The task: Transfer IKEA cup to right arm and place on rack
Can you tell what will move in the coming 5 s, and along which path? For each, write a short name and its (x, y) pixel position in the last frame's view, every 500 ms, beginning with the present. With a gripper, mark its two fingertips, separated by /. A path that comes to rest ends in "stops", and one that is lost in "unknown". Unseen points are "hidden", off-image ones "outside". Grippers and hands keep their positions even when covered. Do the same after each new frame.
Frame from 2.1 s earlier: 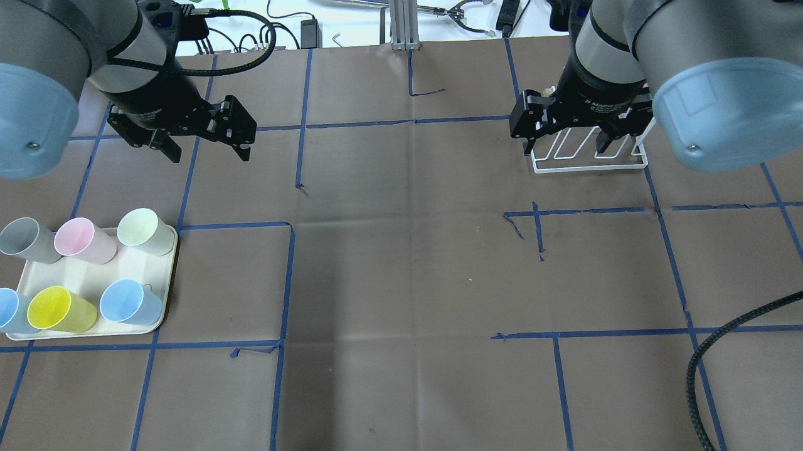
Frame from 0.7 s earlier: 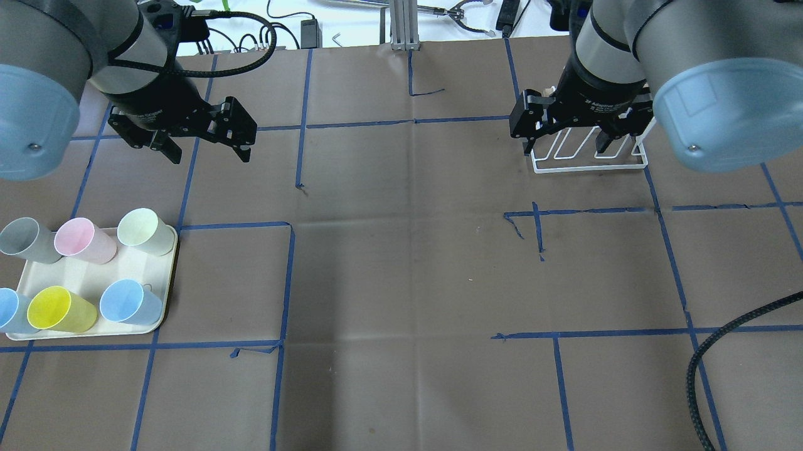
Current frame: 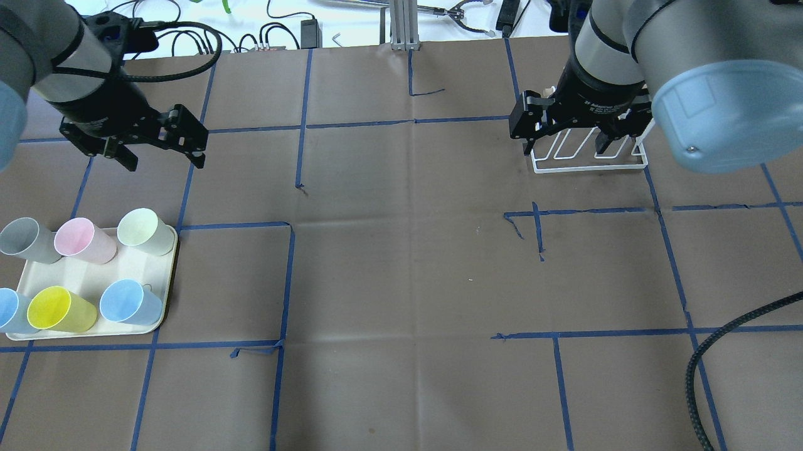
white cup: (147, 232) (147, 232) (147, 232) (147, 232) (147, 232) (145, 233) (142, 233) (139, 229) (141, 186) (142, 143) (152, 98)
robot's left gripper: (140, 166)/(202, 163) (74, 176)/(132, 176) (85, 190)/(137, 191) (116, 206)/(163, 208) (133, 218)/(177, 219) (139, 229)/(182, 230) (138, 234)/(165, 234) (143, 227)/(151, 227) (127, 204)/(128, 204) (100, 150)/(102, 150) (158, 87)/(159, 87)
robot's right gripper: (528, 149)/(594, 149) (524, 135)/(589, 135) (503, 119)/(563, 119) (479, 108)/(537, 111) (460, 93)/(515, 98) (442, 91)/(491, 107) (436, 93)/(475, 124) (450, 103)/(471, 145) (479, 79)/(484, 129) (478, 83)/(478, 133) (474, 87)/(474, 137)

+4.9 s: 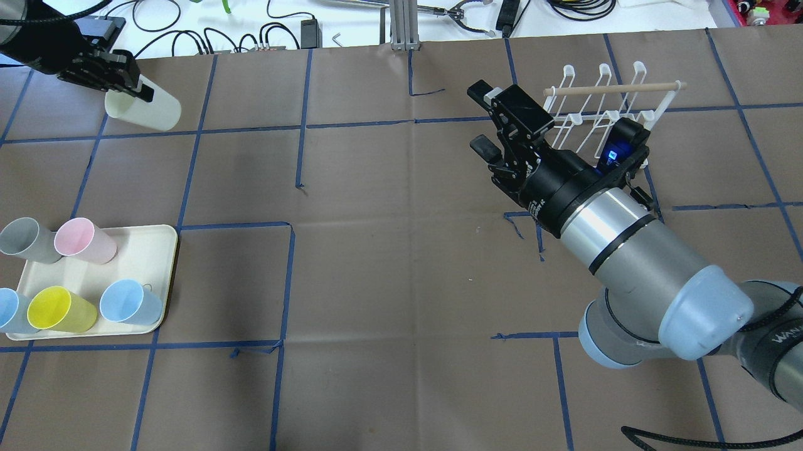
white cup: (143, 105) (215, 45) (279, 38) (330, 83) (381, 131) (390, 140) stops
robot's left gripper: (149, 95)/(150, 95) (214, 34)/(215, 34) (277, 39)/(278, 40) (341, 108)/(341, 109) (387, 156)/(388, 157) stops
robot's right gripper: (474, 87)/(475, 136) (472, 92)/(473, 141) (474, 92)/(475, 141) (483, 93)/(477, 146) (481, 105)/(475, 160) (484, 115)/(477, 169) (456, 127)/(450, 183) (426, 136)/(422, 193) (412, 121)/(409, 180) (398, 115)/(397, 173) (395, 111)/(394, 169)

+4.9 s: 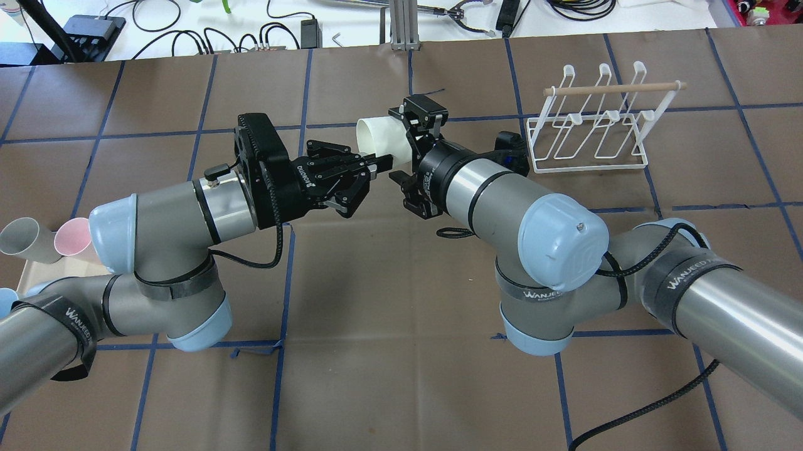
white cup: (390, 140) (390, 140) (391, 141) (391, 142) (395, 139) (427, 102) (460, 66) (501, 45) (545, 31) (561, 27) (570, 29)
robot's left gripper: (391, 159)/(392, 160) (391, 158)/(391, 159) (390, 158)/(391, 159) (386, 151)/(392, 158) (356, 134)/(386, 166) (302, 112)/(336, 139) (245, 80)/(287, 86) (217, 67)/(267, 60) (192, 122)/(251, 111) (172, 174)/(235, 165) (114, 214)/(177, 208)
robot's right gripper: (395, 113)/(394, 170) (393, 106)/(392, 164) (390, 113)/(390, 157) (390, 114)/(391, 158) (391, 116)/(391, 159) (426, 90)/(429, 132) (458, 38)/(468, 77) (496, 13)/(518, 42) (535, 10)/(567, 25) (549, 17)/(584, 21) (556, 22)/(589, 24)

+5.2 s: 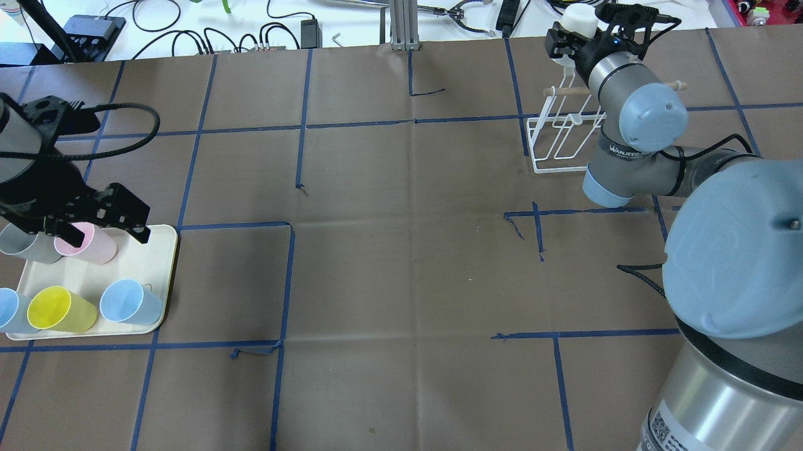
white cup: (572, 34) (568, 55) (561, 82) stops
light blue cup: (130, 303) (130, 303) (130, 303) (130, 303) (130, 303) (121, 300) (110, 295) (74, 226) (90, 130) (160, 56) (252, 33)
robot's left gripper: (83, 243)/(144, 239) (65, 278)/(122, 275) (96, 291)/(148, 288) (116, 299)/(165, 297) (110, 308)/(157, 307) (129, 310)/(148, 310) (126, 292)/(127, 292) (80, 228)/(81, 228) (92, 125)/(93, 125) (150, 35)/(151, 35) (248, 33)/(249, 34)
robot's right gripper: (557, 27)/(590, 30) (554, 45)/(587, 48) (550, 48)/(594, 52) (554, 34)/(599, 38) (550, 6)/(599, 12) (526, 6)/(573, 24) (483, 34)/(518, 68) (468, 62)/(491, 107) (473, 59)/(485, 112) stops

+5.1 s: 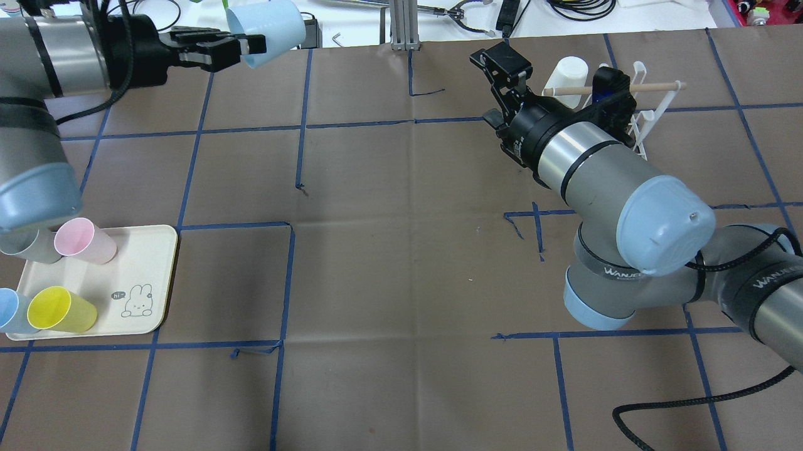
light blue cup: (267, 29) (313, 84) (344, 106) (361, 113) (367, 116) stops
robot's left gripper: (263, 43)/(264, 43) (315, 108)/(316, 109) (342, 129)/(343, 130) (361, 136)/(362, 137) stops
robot's right gripper: (477, 56)/(487, 111) (479, 54)/(486, 110) (479, 57)/(478, 116) (448, 75)/(452, 134) (434, 87)/(439, 145) (420, 92)/(425, 151) (410, 88)/(414, 148) (391, 87)/(397, 145) (383, 90)/(390, 147) (378, 85)/(385, 141) (376, 83)/(383, 139)

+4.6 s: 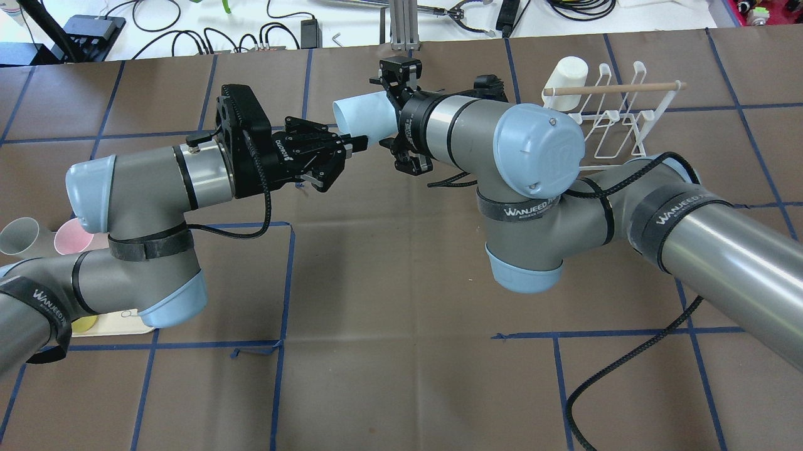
light blue cup: (368, 116) (368, 116) (367, 116) (364, 116) (365, 115) (388, 94) (453, 55) (532, 25) (589, 27) (629, 25) (651, 24)
robot's left gripper: (366, 140)/(367, 141) (366, 139)/(366, 140) (366, 139)/(366, 140) (361, 132)/(370, 144) (334, 118)/(362, 150) (272, 96)/(303, 122) (233, 58)/(269, 69) (203, 44)/(249, 42) (179, 73)/(236, 63) (159, 140)/(221, 133) (177, 160)/(240, 156)
robot's right gripper: (377, 83)/(384, 139) (375, 84)/(383, 139) (372, 90)/(378, 132) (371, 90)/(377, 133) (371, 90)/(378, 132) (392, 65)/(400, 107) (459, 17)/(472, 57) outside/(550, 20) outside/(625, 6) outside (644, 14)/(677, 16)

